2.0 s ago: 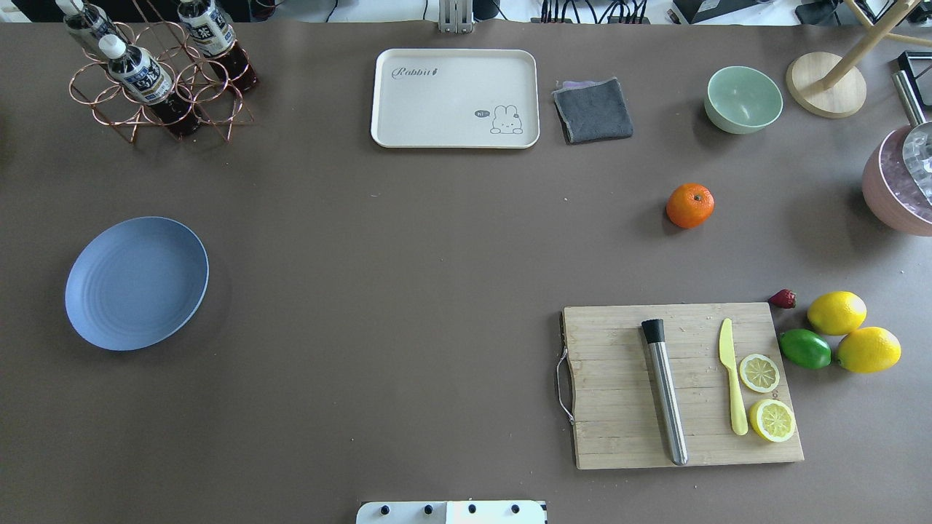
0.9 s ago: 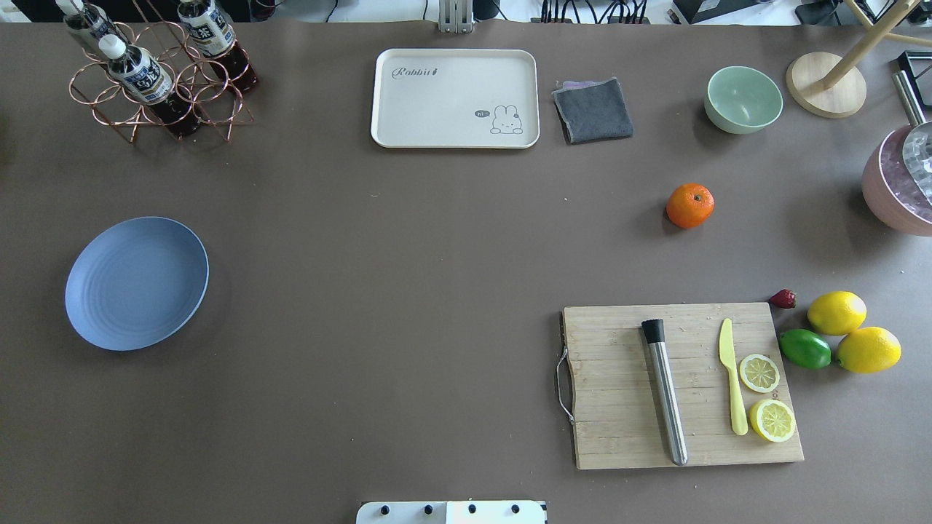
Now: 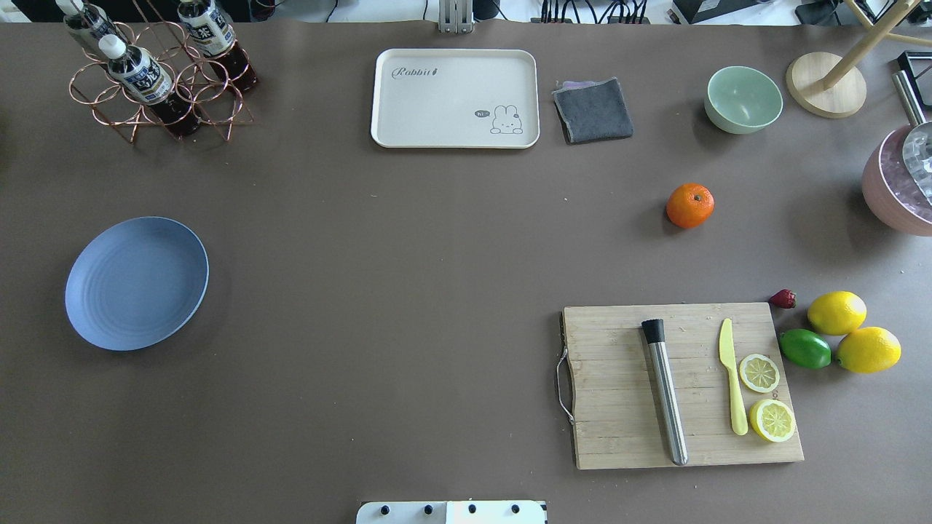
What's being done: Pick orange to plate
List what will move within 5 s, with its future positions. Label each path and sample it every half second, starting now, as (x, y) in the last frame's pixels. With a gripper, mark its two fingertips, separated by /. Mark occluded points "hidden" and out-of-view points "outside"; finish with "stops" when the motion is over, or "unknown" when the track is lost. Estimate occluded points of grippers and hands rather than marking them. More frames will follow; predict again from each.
blue plate: (137, 282) (137, 282) (137, 282) (137, 282) (137, 282) (137, 282) (137, 282) (140, 283) (161, 279) (215, 247) (324, 219)
robot's left gripper: outside outside outside outside (1, 267)/(45, 268) (54, 266)/(95, 266) (67, 268)/(98, 269) (76, 276)/(103, 277) (100, 278)/(101, 278) (149, 254)/(150, 254) (263, 241)/(264, 240)
robot's right gripper: outside outside outside outside (886, 208)/outside (844, 209)/(900, 205) stops

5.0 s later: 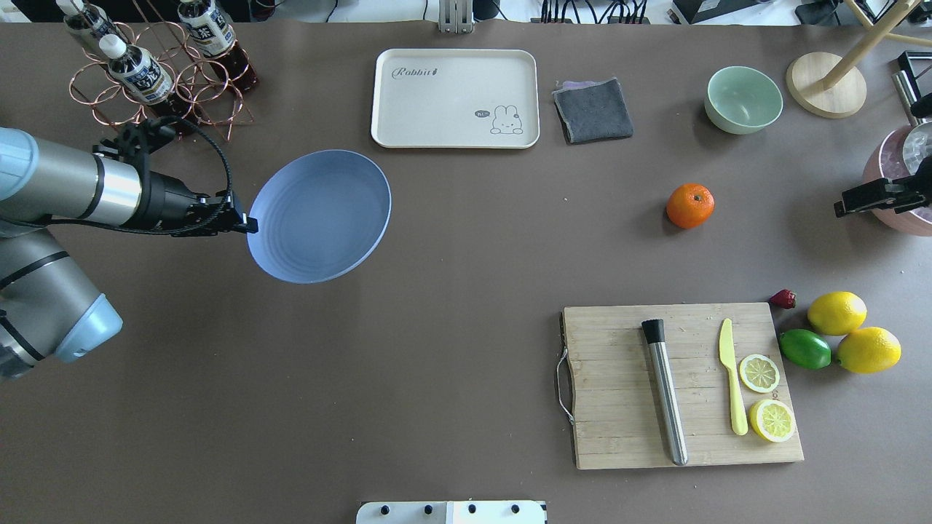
blue plate: (319, 217) (402, 244) (442, 263) stops
orange: (690, 205) (690, 205) (690, 205) (690, 205) (690, 205) (690, 205) (690, 205) (690, 205) (690, 206) (689, 207) (643, 190)
robot's left gripper: (256, 241)/(257, 240) (348, 262)/(350, 262) (374, 284)/(376, 284) (368, 285)/(381, 283) (267, 243)/(314, 233) (60, 181)/(109, 179) outside outside outside stops
robot's right gripper: (839, 210)/(894, 206) (838, 211)/(893, 207) (837, 213)/(892, 209) (821, 207)/(875, 203) (745, 188)/(797, 186) (681, 181)/(732, 180) (660, 173)/(711, 172) (662, 185)/(712, 181) (665, 200)/(715, 195) (663, 208)/(708, 203) (626, 195)/(667, 192)

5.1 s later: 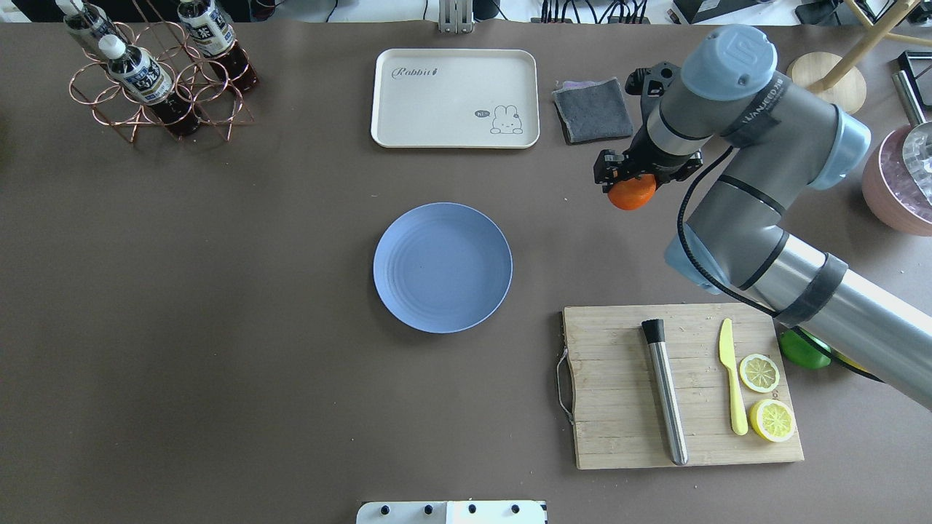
orange: (632, 186) (520, 210) (457, 242) (449, 258) stops
robot's right gripper: (608, 190)/(649, 188) (488, 204)/(532, 213) (439, 237)/(481, 246) (431, 256)/(472, 264) (425, 258)/(469, 266) (413, 244)/(466, 254) (478, 183)/(533, 188) (663, 136)/(719, 128) (914, 143)/outside outside outside

